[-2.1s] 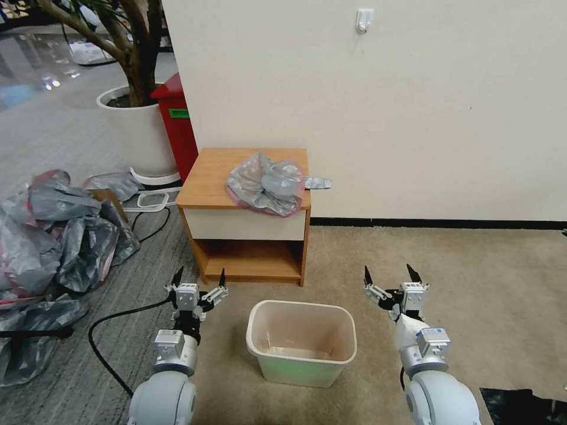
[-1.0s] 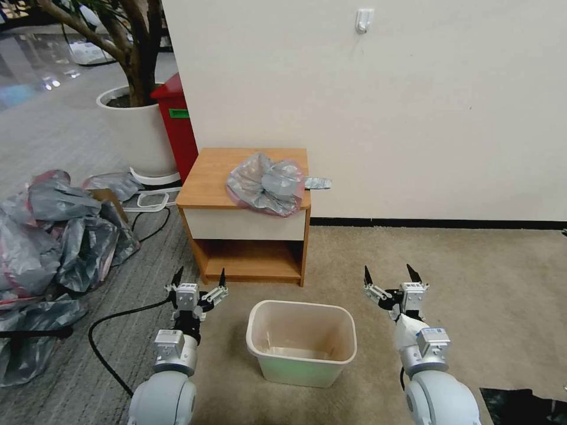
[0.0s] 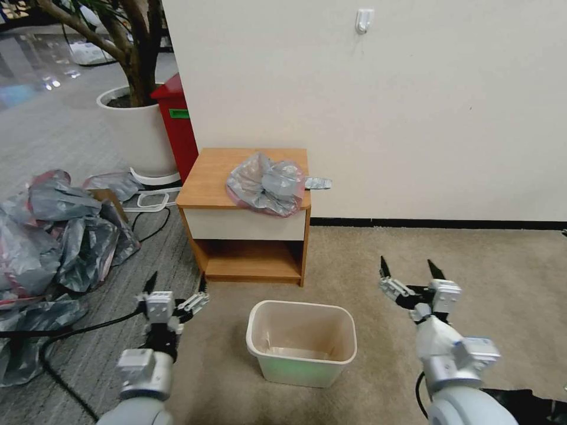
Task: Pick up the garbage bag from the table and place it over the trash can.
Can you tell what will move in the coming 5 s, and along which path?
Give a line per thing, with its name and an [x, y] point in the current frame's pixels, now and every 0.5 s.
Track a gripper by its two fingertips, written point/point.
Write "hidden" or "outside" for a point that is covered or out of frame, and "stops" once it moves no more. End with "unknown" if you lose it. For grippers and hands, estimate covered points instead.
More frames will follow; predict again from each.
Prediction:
gray garbage bag with red trim: [268, 184] [268, 184] [268, 184] [268, 184] [268, 184] [268, 184] [265, 198] [259, 236] [252, 274] [262, 320] [265, 329]
robot's left gripper: [156, 273]/[203, 272] [132, 290]/[186, 288] [128, 290]/[183, 289] [125, 292]/[181, 290] [120, 293]/[177, 291] [119, 295]/[176, 293] [118, 295]/[176, 293] [120, 293]/[178, 292] [124, 289]/[180, 288] [129, 284]/[184, 283] [132, 285]/[187, 283]
robot's right gripper: [431, 261]/[384, 257] [427, 261]/[381, 254] [395, 249]/[361, 238] [343, 210]/[336, 183] [323, 199]/[318, 172] [313, 188]/[310, 171] [313, 179]/[313, 177] [311, 188]/[311, 188] [297, 246]/[296, 245] [313, 297]/[312, 297] [324, 324]/[321, 318]

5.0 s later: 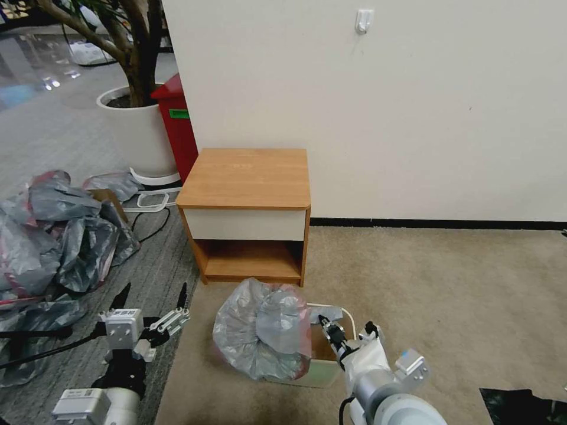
gray garbage bag with red trim: [265, 329] [265, 328] [265, 328] [265, 328] [274, 328] [282, 328] [283, 328] [280, 324] [280, 310] [280, 297] [279, 290]
cream plastic trash can: [301, 343] [301, 343] [301, 343] [301, 343] [301, 343] [301, 343] [301, 343] [299, 343] [299, 328] [301, 314] [303, 308]
robot's left gripper: [132, 285]/[187, 283] [146, 286]/[198, 287] [192, 280]/[238, 291] [218, 288]/[249, 297] [231, 301]/[259, 309] [237, 305]/[263, 313] [240, 313]/[260, 318] [247, 315]/[257, 317] [255, 297]/[258, 298] [251, 277]/[255, 278] [251, 271]/[254, 272]
robot's right gripper: [324, 324]/[321, 318] [349, 335]/[335, 310] [371, 336]/[352, 301] [401, 304]/[378, 274] [406, 295]/[384, 265] [409, 299]/[387, 268] [412, 304]/[389, 272] [412, 301]/[388, 270] [354, 293]/[320, 285] [327, 295]/[293, 289] [323, 289]/[291, 284]

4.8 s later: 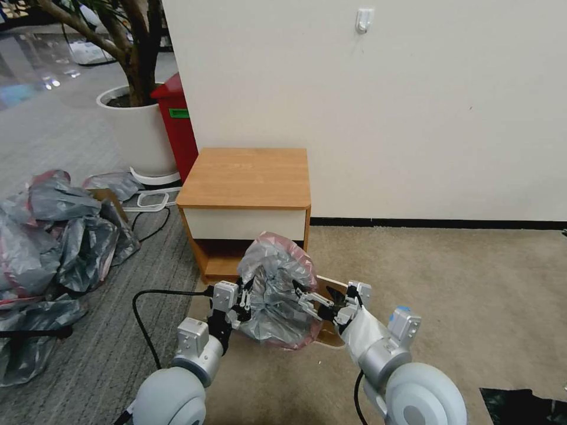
gray garbage bag with red trim: [278, 291] [279, 289] [278, 290] [279, 293] [287, 288] [294, 284] [297, 288] [295, 287] [294, 285] [292, 286] [286, 280]
cream plastic trash can: [302, 309] [305, 307] [307, 307] [306, 308] [309, 313] [311, 316] [309, 309] [304, 298] [301, 294] [297, 296] [291, 288]
robot's left gripper: [250, 273]/[254, 274] [251, 272]/[255, 272] [252, 276]/[255, 276] [250, 278]/[253, 278] [252, 283]/[255, 284] [253, 285]/[257, 286] [252, 282]/[255, 282] [246, 275]/[249, 274] [248, 275]/[251, 274] [245, 278]/[248, 278] [232, 270]/[235, 269]
robot's right gripper: [327, 288]/[294, 282] [317, 287]/[285, 283] [304, 285]/[288, 283] [301, 279]/[301, 279] [317, 254]/[317, 254] [325, 247]/[325, 247] [344, 254]/[344, 254] [349, 264]/[349, 264] [356, 256]/[354, 255] [368, 260]/[353, 249] [336, 271]/[306, 262]

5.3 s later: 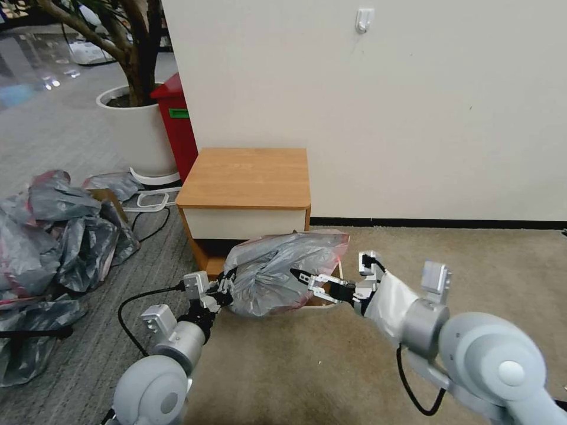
gray garbage bag with red trim: [282, 270] [281, 268] [282, 267] [288, 266] [285, 262] [282, 258] [279, 252] [275, 251] [276, 260] [285, 270] [290, 272]
cream plastic trash can: [287, 277] [286, 274] [287, 273] [290, 269] [286, 268] [282, 268] [277, 262] [275, 259] [276, 265] [283, 273] [288, 277]
robot's left gripper: [233, 267]/[236, 266] [231, 263]/[234, 262] [233, 261]/[237, 260] [239, 261]/[242, 260] [239, 265]/[242, 264] [232, 265]/[235, 264] [225, 259]/[228, 257] [222, 259]/[224, 258] [222, 263]/[225, 262] [230, 275]/[232, 274] [235, 278]/[238, 276]
robot's right gripper: [324, 279]/[293, 272] [326, 288]/[292, 282] [317, 290]/[285, 284] [304, 284]/[284, 279] [296, 281]/[293, 280] [302, 282]/[302, 282] [311, 282]/[310, 282] [321, 275]/[317, 274] [347, 281]/[325, 273] [372, 249]/[341, 233] [367, 258]/[340, 239]

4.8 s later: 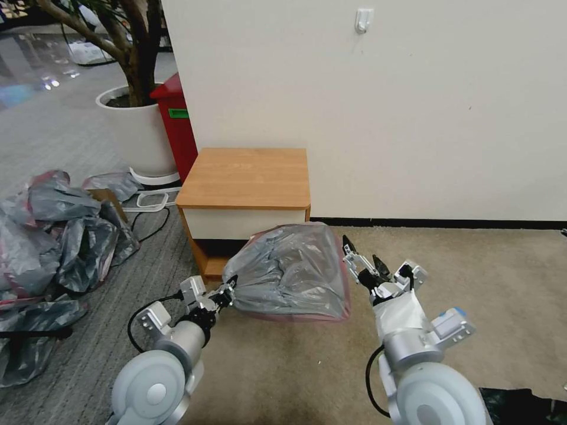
cream plastic trash can: [287, 277] [289, 277] [291, 276] [292, 277] [298, 284] [296, 284] [295, 277] [293, 275] [293, 274] [293, 274] [289, 272]
robot's left gripper: [235, 278]/[237, 276] [236, 278]/[238, 277] [239, 277]/[241, 276] [241, 280]/[244, 278] [246, 286]/[248, 285] [243, 283]/[245, 282] [243, 278]/[245, 276] [238, 276]/[240, 275] [240, 275]/[242, 273] [243, 275]/[245, 273] [237, 273]/[239, 272]
robot's right gripper: [373, 257]/[344, 238] [356, 259]/[330, 241] [348, 252]/[334, 242] [346, 244]/[346, 244] [353, 236]/[353, 236] [351, 256]/[351, 256] [350, 264]/[350, 264] [348, 268]/[348, 268] [348, 269]/[348, 269] [353, 273]/[353, 273] [366, 270]/[357, 266]

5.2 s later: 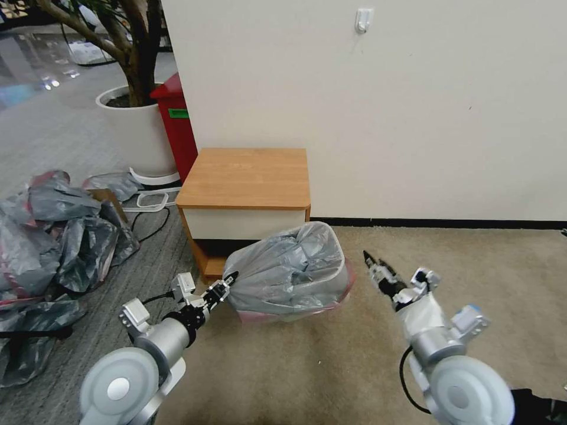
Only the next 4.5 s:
gray garbage bag with red trim: [289, 274] [285, 289] [282, 292] [282, 292] [286, 293] [288, 292] [291, 293] [296, 295] [300, 298] [303, 300]
cream plastic trash can: [287, 271] [287, 288] [283, 292] [284, 293] [288, 294] [290, 294] [293, 295] [298, 298] [302, 301] [306, 303]
robot's left gripper: [236, 275]/[238, 273] [235, 278]/[238, 278] [233, 274]/[236, 273] [233, 273]/[236, 273] [236, 273]/[239, 273] [238, 273]/[241, 273] [241, 272]/[244, 273] [245, 275]/[249, 275] [250, 277]/[254, 277] [252, 278]/[255, 278]
robot's right gripper: [381, 261]/[366, 253] [349, 220]/[318, 238] [302, 274]/[294, 286] [268, 277]/[268, 277] [257, 283]/[257, 283] [266, 284]/[266, 285] [272, 287]/[272, 287] [278, 289]/[278, 289] [280, 288]/[280, 288] [283, 289]/[283, 290]

